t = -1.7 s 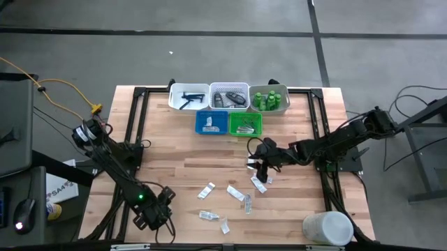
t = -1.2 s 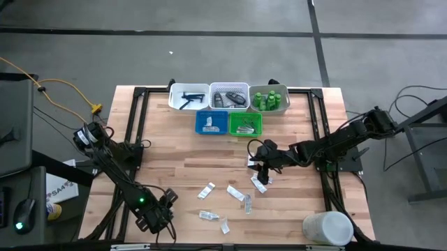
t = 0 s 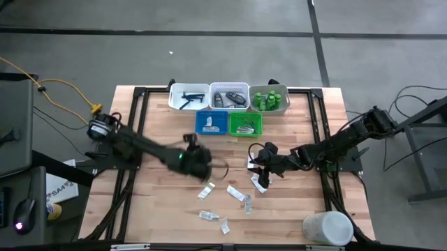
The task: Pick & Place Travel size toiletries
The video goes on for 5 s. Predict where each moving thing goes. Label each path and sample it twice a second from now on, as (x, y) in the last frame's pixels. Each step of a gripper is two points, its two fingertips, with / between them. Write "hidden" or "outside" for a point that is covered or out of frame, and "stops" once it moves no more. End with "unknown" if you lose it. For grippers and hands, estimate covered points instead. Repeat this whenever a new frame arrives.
robot's left gripper: (203, 147)/(203, 147) (212, 121)/(212, 121) (210, 118)/(213, 121) (208, 122)/(212, 127) (205, 162)/(202, 169) (212, 182)/(203, 193) (210, 186)/(203, 195) (207, 192)/(207, 193) (218, 148)/(218, 148) (210, 119)/(210, 119) (209, 120)/(213, 124)

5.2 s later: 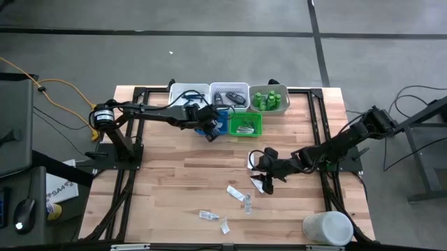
small white toothpaste tube: (251, 161) (251, 161) (251, 161) (251, 161) (251, 161) (251, 161) (246, 164) (239, 165) (232, 160) (228, 155) (224, 145)
robot's left gripper: (209, 120)/(212, 124) (209, 119)/(212, 123) (208, 115)/(212, 122) (206, 115)/(212, 123) (199, 128)/(203, 135) (197, 133)/(201, 140) (195, 135)/(199, 142) (215, 142)/(216, 151) (224, 150)/(223, 159) (227, 151)/(226, 160) (227, 154)/(227, 157)
robot's right gripper: (251, 176)/(251, 170) (252, 176)/(252, 170) (252, 170)/(253, 163) (253, 168)/(254, 161) (253, 170)/(253, 164) (252, 167)/(252, 161) (250, 166)/(250, 166) (241, 168)/(241, 168) (235, 161)/(235, 161) (232, 157)/(232, 157) (232, 155)/(232, 155)

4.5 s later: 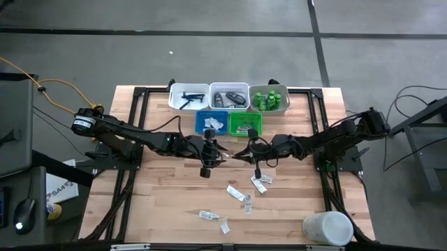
small white toothpaste tube: (228, 155) (224, 145) (220, 135) (216, 125) stops
robot's left gripper: (227, 151)/(226, 160) (227, 154)/(227, 157) (226, 155)/(226, 155) (211, 124)/(211, 124) (208, 124)/(208, 124) (208, 120)/(210, 126) (208, 119)/(210, 126) (207, 115)/(209, 122) (204, 123)/(206, 131) (201, 129)/(203, 137) (201, 129)/(203, 137)
robot's right gripper: (232, 157)/(232, 157) (232, 155)/(232, 155) (232, 156)/(232, 152) (239, 155)/(241, 141) (241, 157)/(243, 145) (242, 158)/(245, 146) (243, 158)/(245, 147) (246, 161)/(249, 150) (262, 177)/(261, 166) (267, 179)/(266, 167) (267, 181)/(269, 171)

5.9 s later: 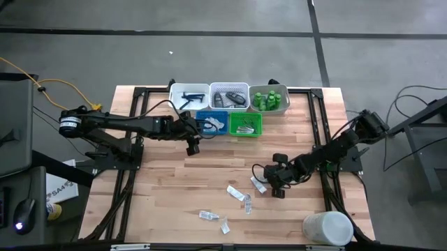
small white toothpaste tube: (263, 178) (263, 178) hidden hidden (242, 145) (232, 142) (228, 141) (227, 140) (222, 135) (216, 128) (211, 122)
robot's left gripper: (201, 129)/(203, 137) (201, 130)/(203, 138) (208, 134)/(209, 142) (216, 137)/(217, 145) (220, 137)/(221, 146) (223, 136)/(224, 145) (226, 135)/(226, 144) (228, 135)/(228, 143) (228, 139)/(228, 139) (219, 123)/(219, 123) (213, 116)/(213, 116)
robot's right gripper: (271, 182)/(271, 178) (269, 180)/(269, 180) (259, 167)/(259, 167) (249, 153)/(249, 153) (244, 150)/(244, 150) (234, 146)/(234, 146) (230, 146)/(230, 146) (229, 145)/(229, 145) (229, 145)/(229, 145) (231, 149)/(235, 138) (231, 150)/(237, 138)

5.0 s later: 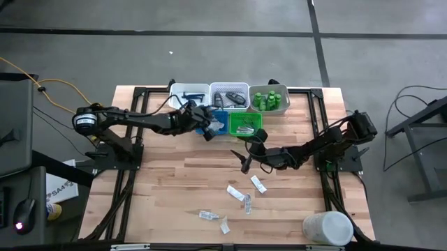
small white toothpaste tube: (258, 184) (258, 184) (258, 184) (258, 184) (258, 184) (258, 184) (257, 182) (254, 178) (251, 174) (237, 170) (233, 163)
robot's left gripper: (213, 116)/(213, 116) (211, 117)/(213, 121) (206, 114)/(209, 119) (207, 122)/(210, 128) (207, 122)/(210, 128) (207, 122)/(210, 128) (207, 122)/(209, 128) (206, 125)/(208, 130) (217, 142)/(217, 149) (228, 156)/(225, 167) (229, 154)/(226, 167)
robot's right gripper: (231, 150)/(237, 138) (232, 151)/(238, 139) (246, 164)/(249, 152) (265, 187)/(262, 176) (269, 194)/(265, 183) (264, 192)/(261, 183) (264, 188)/(262, 183) (262, 187)/(262, 187) (254, 177)/(254, 177) (241, 172)/(241, 172) (236, 164)/(236, 164)

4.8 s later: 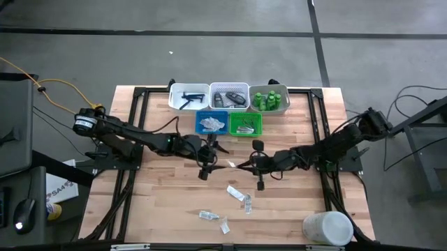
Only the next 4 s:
small white toothpaste tube: (233, 165) (232, 160) (230, 159) (226, 152) (215, 127) stops
robot's left gripper: (229, 154)/(226, 167) (230, 155)/(228, 165) (229, 160)/(229, 160) (225, 151)/(225, 151) (213, 125)/(213, 125) (210, 120)/(211, 124) (212, 126)/(213, 131) (211, 131)/(212, 135) (211, 131)/(212, 135)
robot's right gripper: (237, 167)/(237, 167) (235, 162)/(235, 162) (234, 161)/(234, 161) (237, 162)/(237, 156) (239, 160)/(240, 149) (240, 161)/(241, 151) (250, 186)/(249, 176) (248, 198)/(251, 192) (248, 201)/(251, 196)

